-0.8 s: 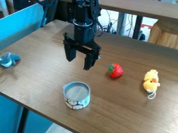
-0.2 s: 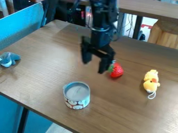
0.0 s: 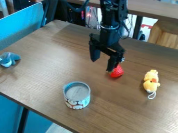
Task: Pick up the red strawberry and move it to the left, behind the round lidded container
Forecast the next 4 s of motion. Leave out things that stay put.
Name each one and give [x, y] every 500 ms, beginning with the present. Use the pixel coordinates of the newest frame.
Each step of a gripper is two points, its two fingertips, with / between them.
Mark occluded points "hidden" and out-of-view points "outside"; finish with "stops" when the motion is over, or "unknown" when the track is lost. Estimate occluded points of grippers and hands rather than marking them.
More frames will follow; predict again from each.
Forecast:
red strawberry: [116, 70] [118, 69] [120, 70] [122, 71] [108, 68] [89, 65] [71, 61] [52, 62] [46, 62]
black robot gripper: [94, 61]/[109, 71] [112, 63]/[126, 74] [115, 65]/[129, 76] [115, 67]/[127, 77] [100, 65]/[113, 74] [82, 62]/[95, 70] [63, 59]/[77, 66] [44, 60]/[58, 66] [37, 61]/[52, 66]

